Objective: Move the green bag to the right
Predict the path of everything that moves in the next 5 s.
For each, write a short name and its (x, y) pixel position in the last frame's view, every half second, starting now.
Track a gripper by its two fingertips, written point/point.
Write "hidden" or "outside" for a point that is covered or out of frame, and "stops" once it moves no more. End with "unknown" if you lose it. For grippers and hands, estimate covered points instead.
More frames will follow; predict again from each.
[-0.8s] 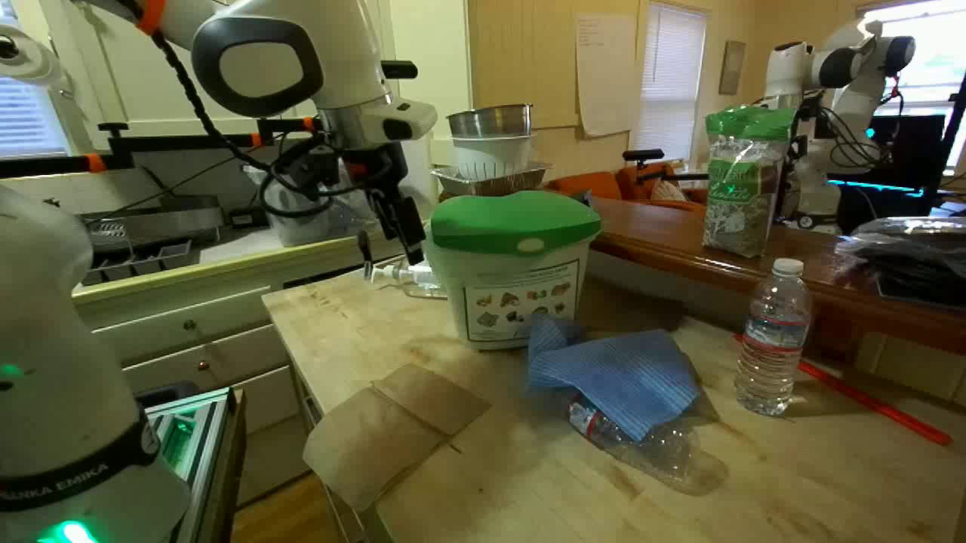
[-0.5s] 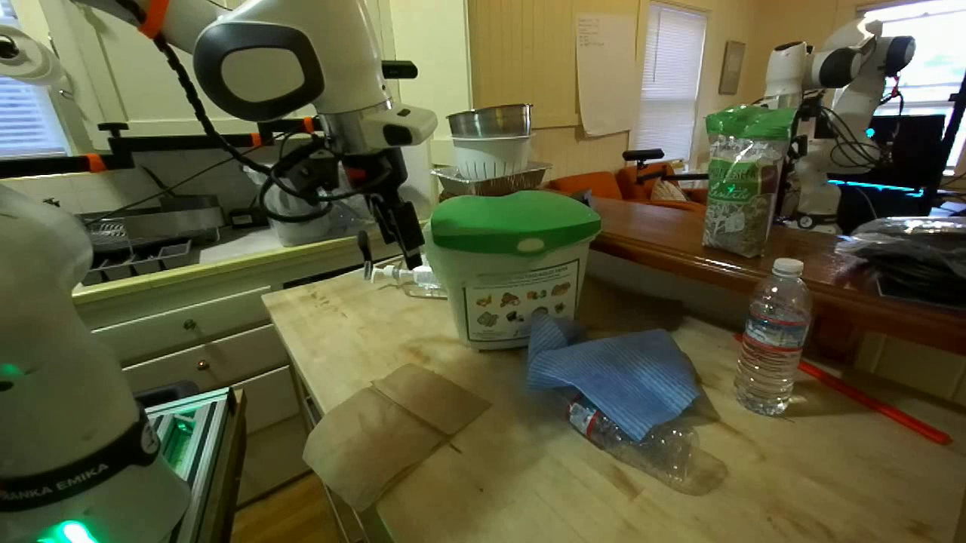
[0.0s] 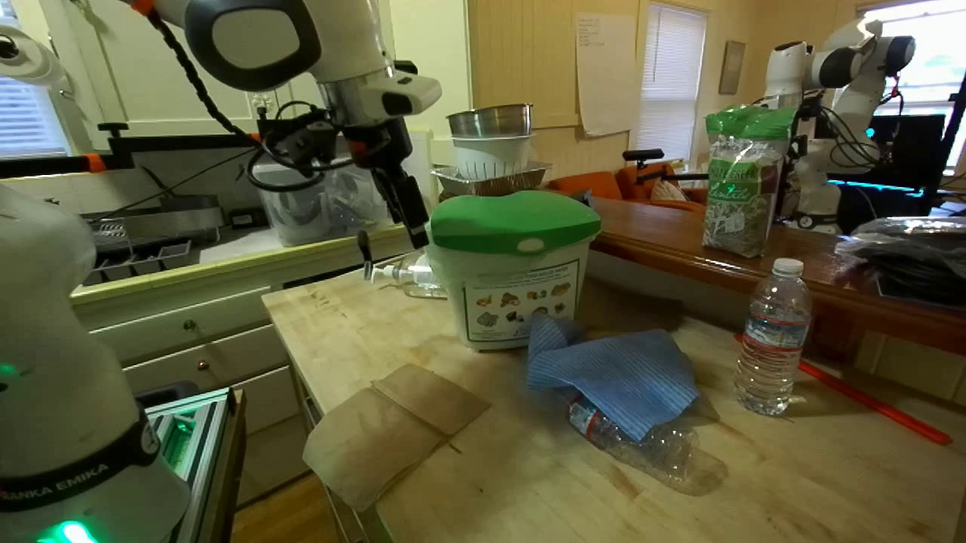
gripper: (421, 245)/(401, 223) (445, 175)/(438, 152) (615, 70)/(586, 63) (711, 54)/(670, 51) (716, 37)/(676, 35) (747, 33)/(729, 10) (718, 94)/(726, 64) (707, 111)/(726, 82) (720, 128)/(739, 97) (718, 155)/(733, 135) (723, 156)/(726, 152)

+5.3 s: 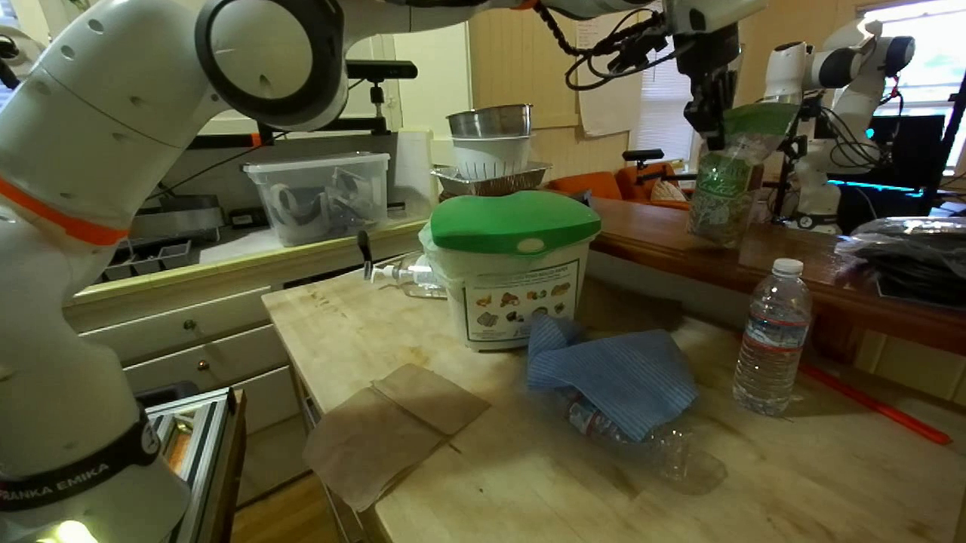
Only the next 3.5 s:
green snack bag: (735, 172) (720, 124) (692, 123) (671, 163) (633, 220) (560, 373) (600, 451) (603, 458)
gripper: (718, 150)/(719, 149) (705, 94)/(706, 93) (678, 92)/(679, 91) (658, 129)/(660, 128) (625, 167)/(627, 167) (563, 308)/(566, 308) (601, 408)/(607, 409) (561, 308)/(617, 305)

